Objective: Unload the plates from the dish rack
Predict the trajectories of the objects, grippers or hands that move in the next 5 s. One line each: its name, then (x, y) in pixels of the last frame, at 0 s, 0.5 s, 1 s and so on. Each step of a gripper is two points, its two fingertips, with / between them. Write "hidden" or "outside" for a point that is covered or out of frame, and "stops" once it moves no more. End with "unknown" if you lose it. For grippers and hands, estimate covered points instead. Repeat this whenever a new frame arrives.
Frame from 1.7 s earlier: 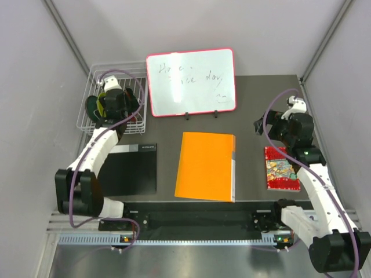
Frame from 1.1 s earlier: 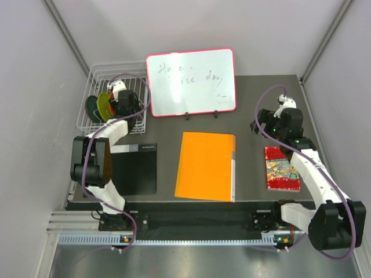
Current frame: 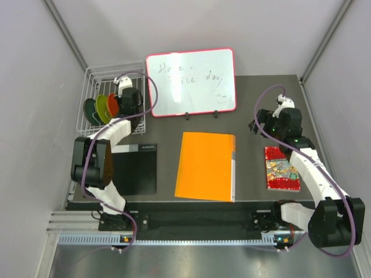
red floral plate: hidden hidden (164, 94) (194, 116) (202, 120) (222, 121) (255, 115) (264, 117) stops
robot's left gripper: (122, 103)/(124, 103) (114, 100)/(116, 99) (147, 94)/(149, 93) (187, 119)/(188, 118) (194, 122)/(195, 121) (190, 123)/(201, 120) (152, 104)/(171, 101) (124, 106)/(143, 99) (115, 111)/(132, 103) (106, 110)/(123, 102) (100, 114)/(115, 105)
robot's right gripper: (250, 125)/(267, 128) (251, 124)/(269, 127) (233, 122)/(248, 123) (215, 121)/(226, 123) (210, 121)/(213, 121) (231, 122)/(231, 122) (279, 113)/(279, 113) (273, 117)/(273, 118) (271, 118)/(278, 125) (272, 114)/(282, 120) (261, 126)/(271, 131)

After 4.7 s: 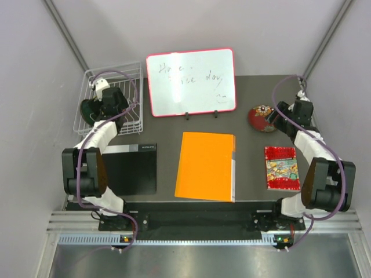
orange plate: hidden (114, 108) (117, 106) (123, 102) (132, 94) (177, 109) (201, 116) (219, 114) (262, 110) (264, 114) (264, 112)
lime green plate: (103, 110) (103, 110) (104, 110) (107, 112) (111, 113) (112, 114) (112, 114) (112, 114) (112, 114) (112, 114) hidden
dark teal plate: (90, 113) (90, 113) (92, 114) (95, 116) (99, 118) stops
white wire dish rack: (110, 100) (111, 100) (112, 100) (114, 102) (117, 103) stops
robot's left gripper: (101, 111)/(118, 101) (99, 114)/(112, 106) (108, 106)/(108, 106) (112, 104)/(113, 104) (121, 97)/(122, 96) (173, 110)/(174, 110) (191, 118)/(191, 118) (186, 120)/(197, 119) (143, 102)/(163, 98) (111, 106)/(130, 97) (108, 109)/(127, 100)
robot's right gripper: (266, 118)/(276, 124) (261, 128)/(270, 133) (260, 133)/(269, 138) (260, 131)/(272, 137) (258, 127)/(272, 133) (221, 122)/(232, 124) (212, 121)/(218, 122) (232, 117)/(232, 117) (276, 115)/(276, 115) (273, 116)/(273, 116) (272, 118)/(274, 120)

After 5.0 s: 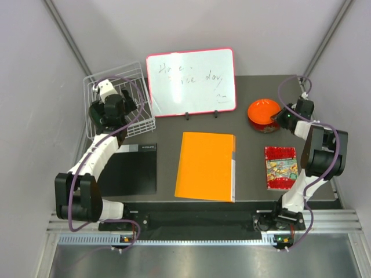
lime green plate: hidden hidden hidden hidden hidden hidden hidden (172, 100) (208, 120) (213, 125) (237, 121)
robot's left gripper: (109, 109)/(127, 100) (105, 111)/(123, 101) (101, 115)/(118, 105) (99, 116)/(113, 107) (106, 115)/(108, 113) (104, 114)/(104, 114) (104, 103)/(105, 103) (164, 105)/(164, 105) (197, 120)/(197, 120) (201, 123)/(203, 123) (166, 110)/(186, 110)
robot's right gripper: (272, 117)/(274, 119) (273, 120)/(283, 128) (282, 115)/(294, 123) (277, 128)/(288, 134) (276, 129)/(286, 136) (276, 130)/(286, 136) (273, 132)/(284, 139) (240, 127)/(250, 129) (224, 122)/(232, 124) (226, 125)/(226, 125) (272, 124)/(272, 124)

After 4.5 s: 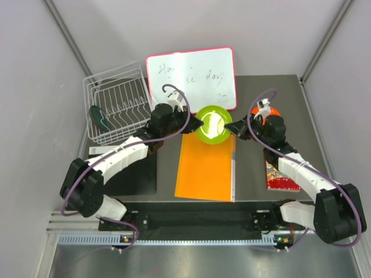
lime green plate: (213, 125) (237, 121) (262, 117) (268, 113) (265, 117) stops
robot's left gripper: (201, 123)/(203, 123) (166, 110)/(186, 110) (117, 104)/(137, 96) (109, 113)/(126, 103) (98, 116)/(114, 104) (85, 118)/(99, 106) (90, 124)/(102, 114) (93, 124)/(100, 118) (96, 120)/(98, 119) (95, 117)/(97, 116) (92, 110)/(94, 109)
robot's right gripper: (226, 125)/(226, 125) (272, 124)/(272, 124) (281, 125)/(281, 125) (279, 118)/(279, 118) (278, 115)/(288, 123) (276, 121)/(287, 129) (271, 126)/(281, 132) (268, 130)/(276, 136) stops

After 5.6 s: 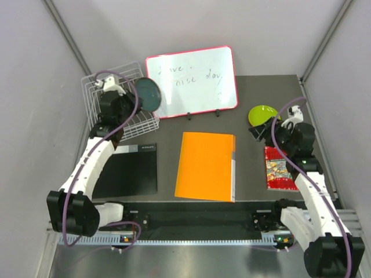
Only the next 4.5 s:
dark teal plate: (147, 94) (194, 114) (211, 123) (231, 122) (265, 117) (268, 109) (266, 115) stops
robot's left gripper: (140, 100)/(142, 99) (187, 118)/(189, 117) (204, 127)/(206, 127) (203, 128)/(211, 126) (169, 113)/(187, 113) (160, 112)/(179, 112) (159, 113)/(179, 112) (159, 113)/(179, 112) (149, 113)/(170, 111) (140, 123)/(161, 120)
robot's right gripper: (250, 128)/(260, 132) (220, 128)/(229, 129) (217, 123)/(218, 123) (236, 120)/(237, 121) (274, 118)/(276, 119) (274, 110)/(275, 111) (269, 110)/(275, 115) (269, 111)/(285, 120) (267, 110)/(286, 116) (246, 139)/(267, 140)

